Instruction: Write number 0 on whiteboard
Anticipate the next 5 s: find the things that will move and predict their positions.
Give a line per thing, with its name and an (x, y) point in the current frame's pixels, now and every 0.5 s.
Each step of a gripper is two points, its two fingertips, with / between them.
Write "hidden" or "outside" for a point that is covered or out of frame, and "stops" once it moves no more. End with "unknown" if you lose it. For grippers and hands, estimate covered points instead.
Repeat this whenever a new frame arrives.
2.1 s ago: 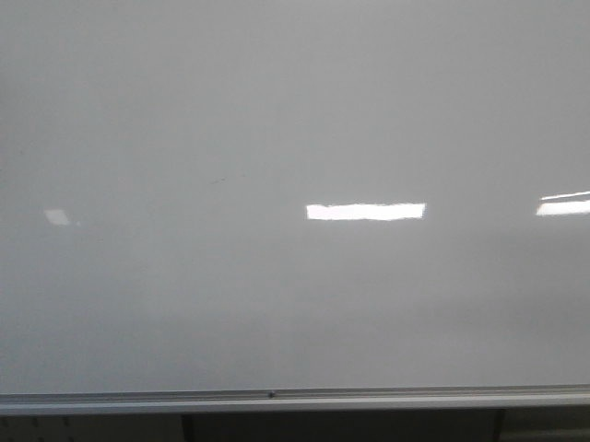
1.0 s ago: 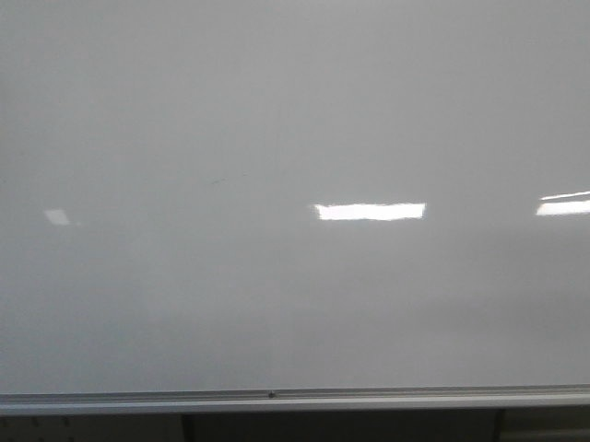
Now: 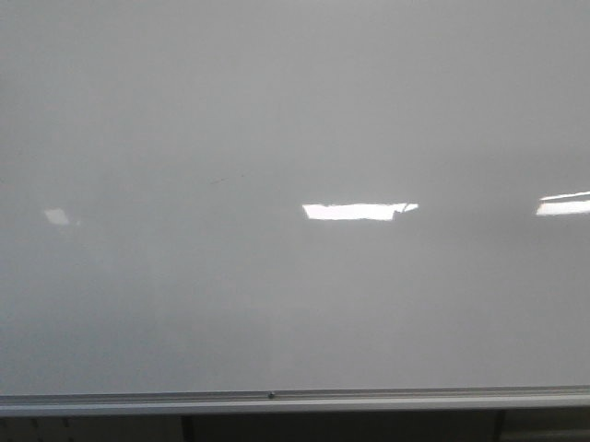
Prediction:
white marker with black band and tape: hidden hidden hidden hidden hidden hidden hidden hidden (173, 183) (210, 203) (209, 201)
robot's left gripper: outside outside outside outside outside outside outside outside (116, 295)/(113, 300) (136, 318)/(131, 325) (137, 317)/(131, 324)
robot's right gripper: outside outside outside outside outside outside outside outside outside outside/(412, 57) (302, 81)/(317, 107)

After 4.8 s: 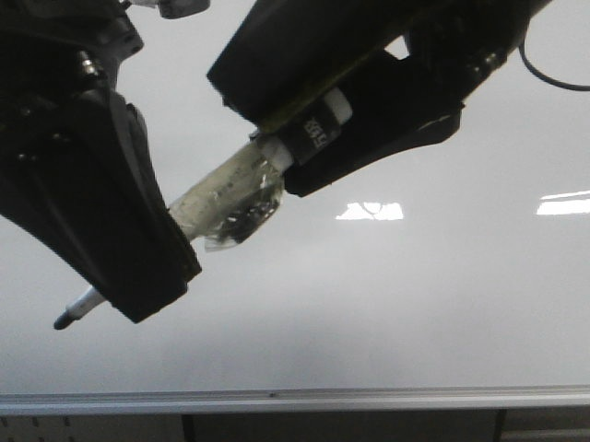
white marker with black band and tape: (210, 203) (212, 200) (377, 223) (477, 147) (481, 21) (468, 7) (464, 13) (474, 12) (483, 11) (476, 7) (445, 12)
robot's left gripper: (137, 317)/(132, 324) (137, 316)/(131, 324) (161, 298)/(134, 332) (154, 308)/(150, 313) stops
robot's right gripper: (295, 48)/(330, 119) (302, 82)/(317, 108) (383, 148)/(397, 165) (526, 58)/(546, 60) outside outside outside outside outside outside outside

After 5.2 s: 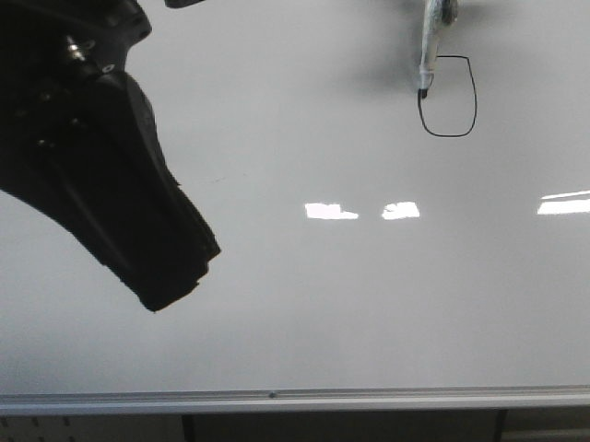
white marker with black band and tape: (434, 17) (402, 4) (405, 21) (407, 37) (350, 31) (340, 15) (310, 30) (170, 79) (55, 96) (1, 97) (2, 97)
robot's left gripper: (152, 311)/(152, 311) (152, 311)/(152, 311) (182, 280)/(179, 283) (274, 177)/(284, 147) (307, 141)/(318, 108) (327, 112)/(331, 101) (303, 141)/(304, 134) (138, 187)/(145, 188) outside/(0, 166) outside outside

